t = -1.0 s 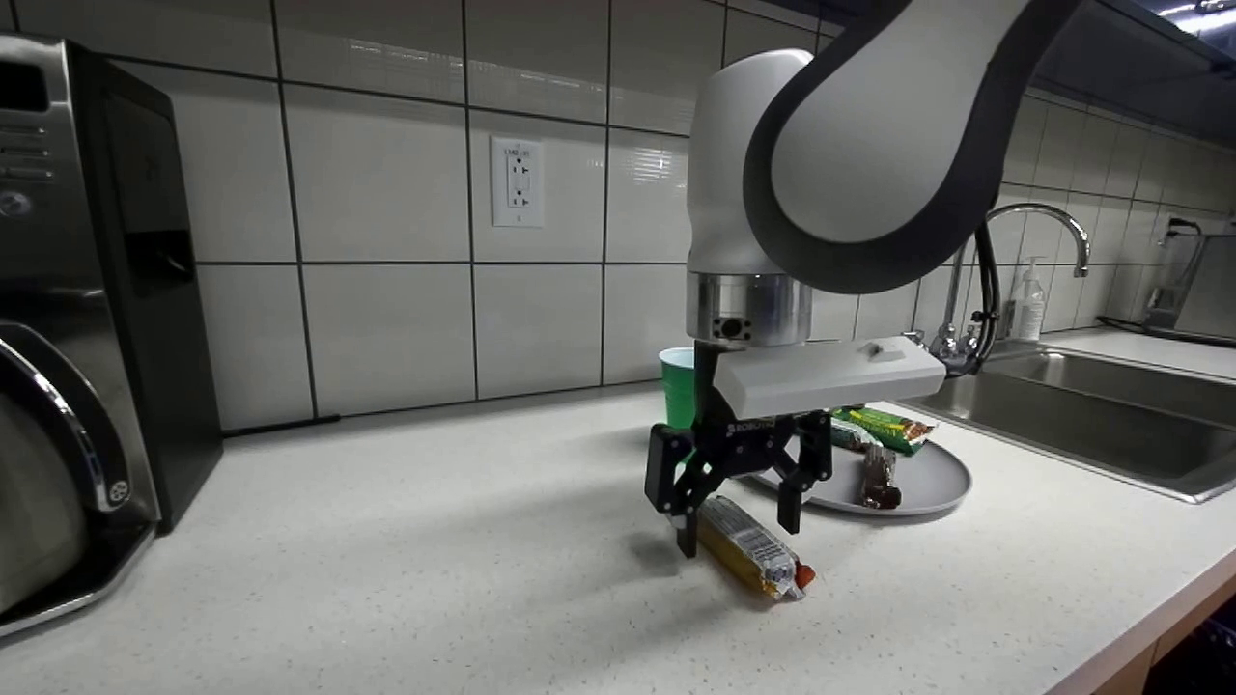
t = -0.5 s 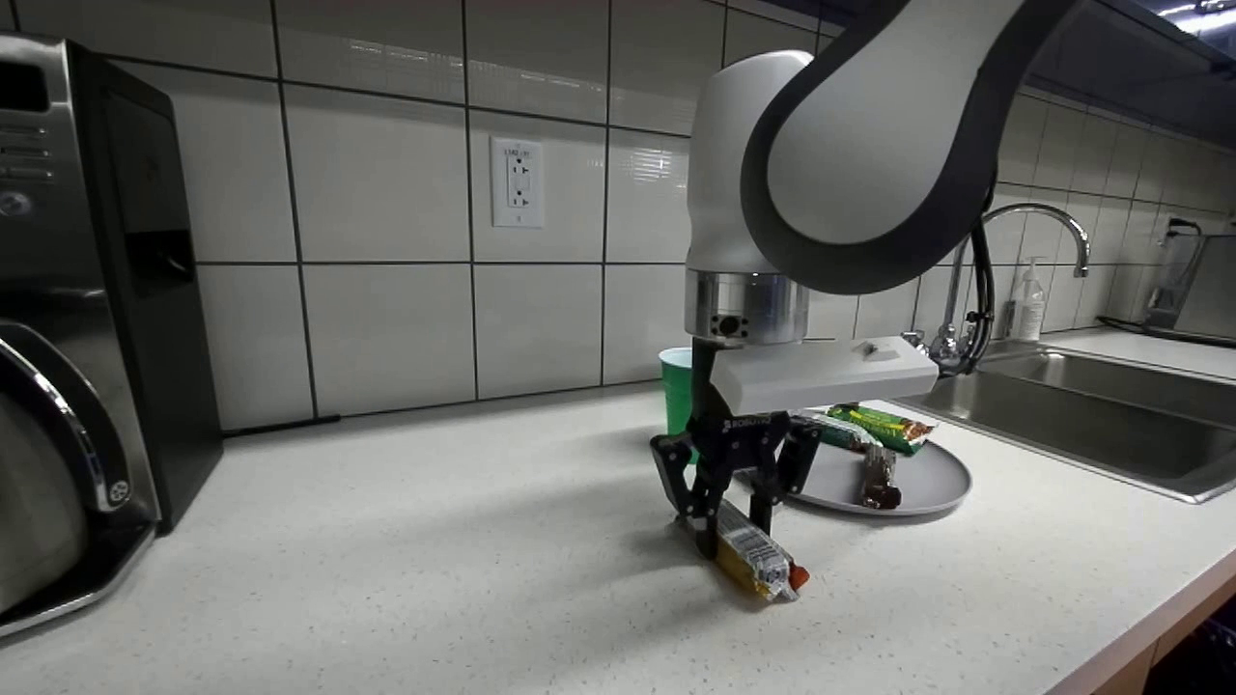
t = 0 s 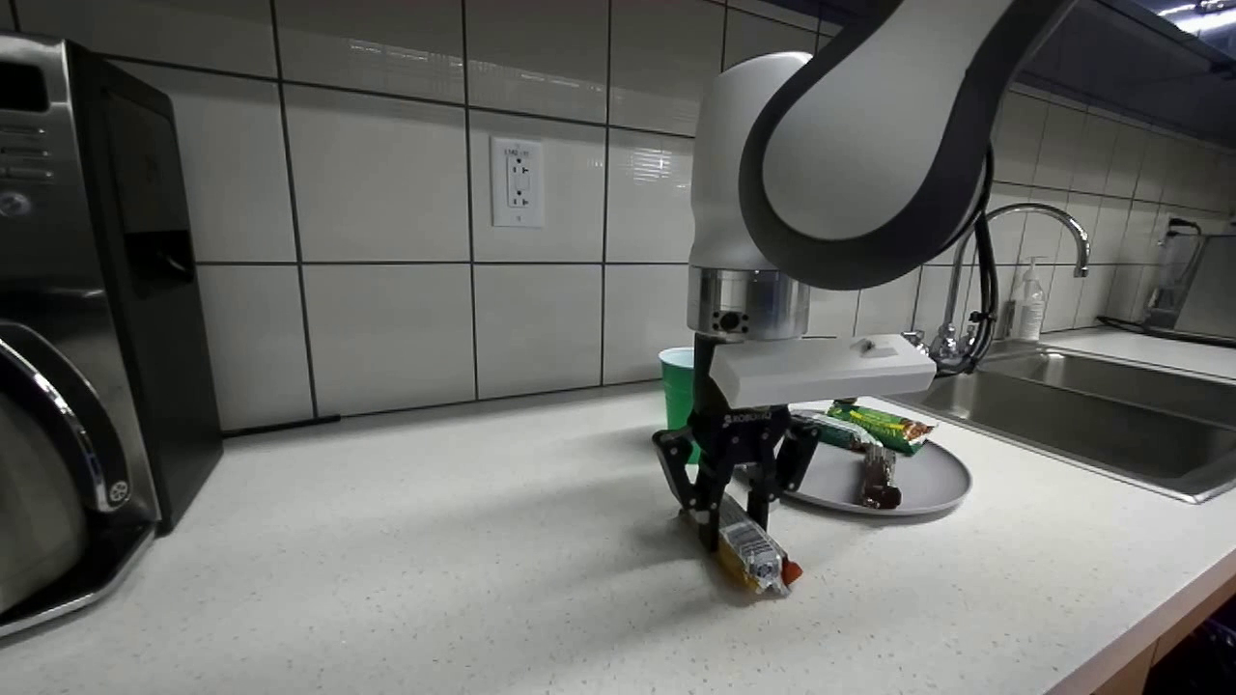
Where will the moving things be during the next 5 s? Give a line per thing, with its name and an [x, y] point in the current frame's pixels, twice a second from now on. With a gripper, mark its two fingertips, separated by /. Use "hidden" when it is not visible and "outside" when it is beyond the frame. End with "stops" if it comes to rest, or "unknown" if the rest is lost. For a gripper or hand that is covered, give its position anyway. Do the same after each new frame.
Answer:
silver and orange snack bar: [742, 544] [746, 502] [751, 459] [770, 444] [785, 444] [791, 454] stops
gripper: [751, 535]/[711, 545] [742, 495]/[703, 499] [759, 458]/[721, 460] [782, 444]/[745, 443] [805, 441]/[769, 439] [806, 454]/[770, 452] [824, 436]/[749, 431] [833, 414]/[753, 407] [852, 407]/[766, 401] [879, 410]/[793, 405] [900, 415]/[820, 411]

